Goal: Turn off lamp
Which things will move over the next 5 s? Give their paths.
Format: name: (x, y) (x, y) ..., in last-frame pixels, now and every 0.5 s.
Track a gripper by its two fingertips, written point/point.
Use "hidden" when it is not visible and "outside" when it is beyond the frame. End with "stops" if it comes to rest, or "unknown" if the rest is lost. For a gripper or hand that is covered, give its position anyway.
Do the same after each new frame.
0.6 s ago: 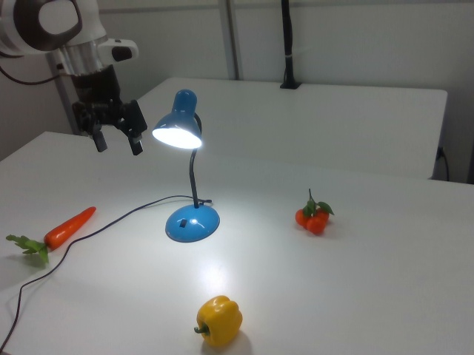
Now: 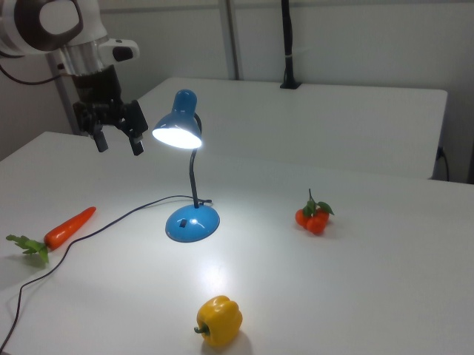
gripper: (104, 150)/(138, 154) (104, 151)/(137, 154) (105, 151)/(137, 155) (113, 155)/(132, 157) (120, 160)/(126, 159) (131, 184)/(134, 184) (144, 211)/(147, 211) (164, 222)/(166, 221) (179, 230)/(182, 228) stops

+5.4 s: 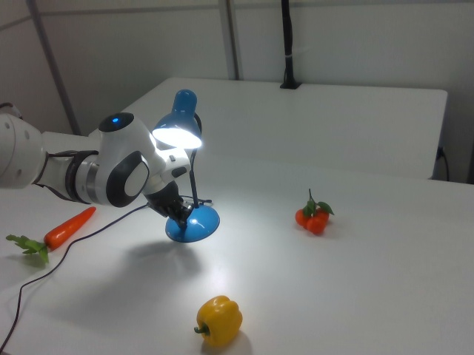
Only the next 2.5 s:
gripper: (182, 227)/(184, 226) (173, 232)/(175, 230) (163, 237)/(165, 235) (151, 227)/(153, 226) (134, 192)/(137, 191) (117, 157)/(120, 156)

